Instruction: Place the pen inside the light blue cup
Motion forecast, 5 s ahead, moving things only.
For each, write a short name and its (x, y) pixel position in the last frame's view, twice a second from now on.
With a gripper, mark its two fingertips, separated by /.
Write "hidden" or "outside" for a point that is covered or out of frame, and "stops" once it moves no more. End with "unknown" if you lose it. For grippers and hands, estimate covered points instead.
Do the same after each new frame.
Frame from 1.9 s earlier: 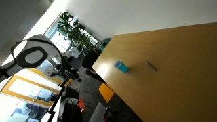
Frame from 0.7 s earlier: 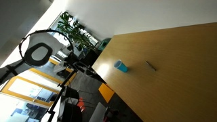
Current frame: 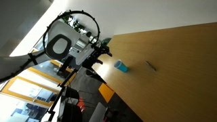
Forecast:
gripper: (111, 56)/(103, 63) (125, 53)/(117, 61) (126, 52)/(118, 60) (138, 54)/(129, 63) (145, 55)/(136, 64) (147, 59)/(139, 68) (146, 60)/(138, 68) (148, 59)/(140, 67) (152, 60)/(143, 68) (153, 62)/(145, 69) (152, 64)/(148, 68)

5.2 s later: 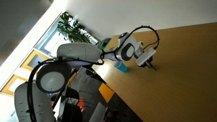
dark pen: (151, 66) (150, 65) (145, 58) (138, 59) (130, 59) (123, 60) (121, 61) (116, 62) (112, 62) (110, 61) (112, 62)
gripper: (152, 65)/(149, 67) (151, 65)/(150, 66) (146, 57)/(145, 58) (138, 53)/(137, 54) (131, 57)/(130, 58) (124, 60)/(123, 61) (123, 60)/(122, 61) (118, 62)/(117, 63) (114, 62)/(114, 63) (111, 61)/(111, 62) (112, 61)/(112, 62)

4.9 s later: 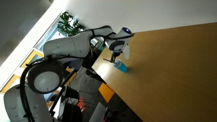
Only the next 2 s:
dark pen: (110, 61) (119, 65) stops
gripper: (111, 61)/(111, 62) (112, 61)/(112, 64) (113, 59)/(112, 65) (110, 57)/(109, 64) (103, 55)/(102, 62)

